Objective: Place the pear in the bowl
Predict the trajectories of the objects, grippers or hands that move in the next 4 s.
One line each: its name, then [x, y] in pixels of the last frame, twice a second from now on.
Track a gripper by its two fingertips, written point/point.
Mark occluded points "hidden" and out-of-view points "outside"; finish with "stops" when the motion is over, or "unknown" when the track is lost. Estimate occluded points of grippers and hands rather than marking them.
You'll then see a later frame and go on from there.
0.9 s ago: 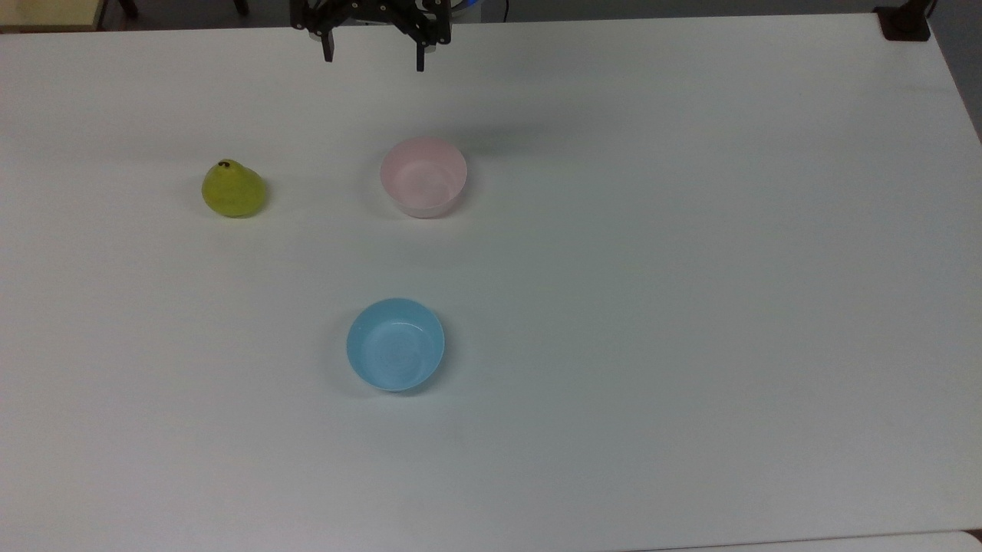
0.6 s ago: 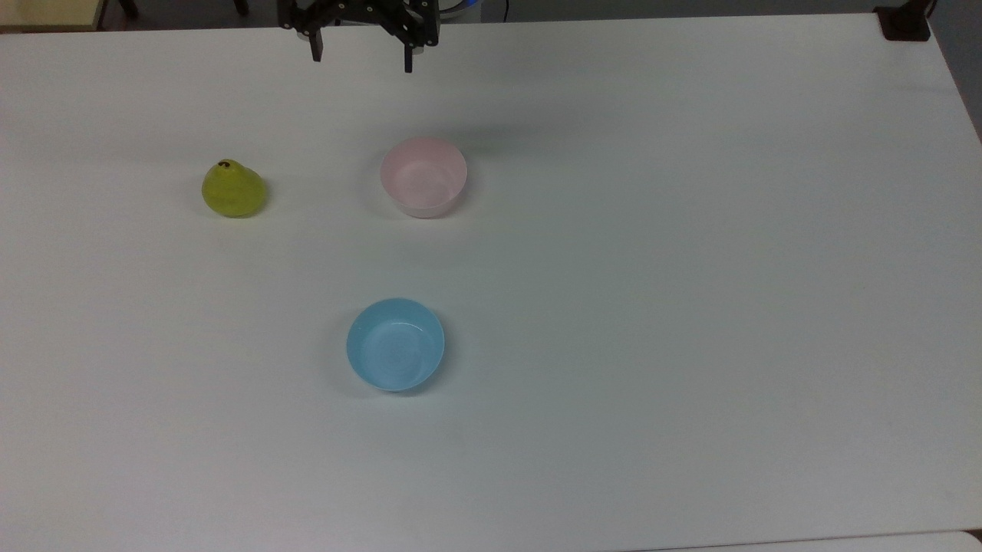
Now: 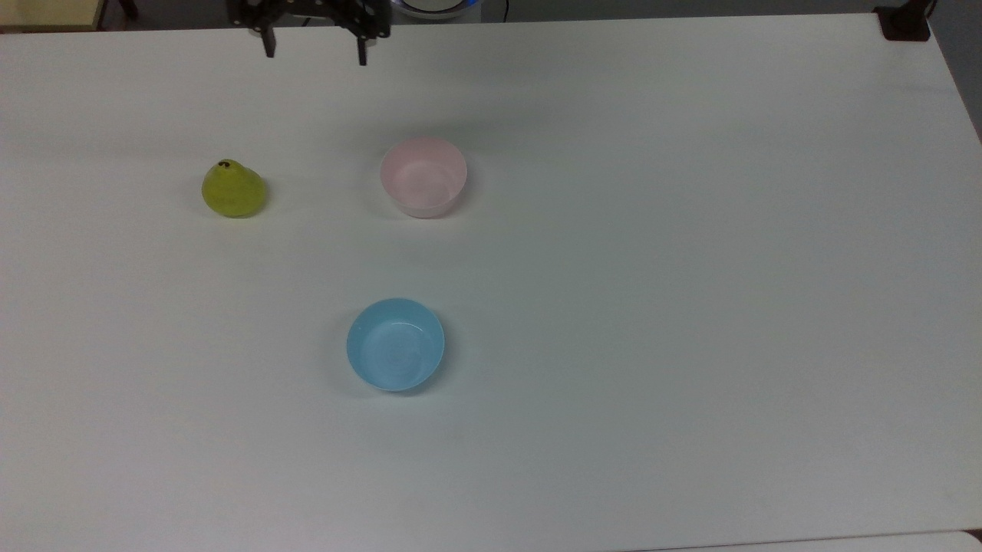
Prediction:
green pear: [233, 189] [233, 189] [233, 189] [233, 189] [227, 170] [295, 137] [396, 149] [424, 170] [424, 179]
gripper: [279, 55]/[363, 68] [215, 97]/[295, 109] [202, 152]/[273, 163] [207, 188]/[271, 195] [203, 185]/[257, 191] [264, 134]/[322, 137] [394, 157]/[450, 164] [408, 195]/[460, 201] [394, 171]/[465, 179]

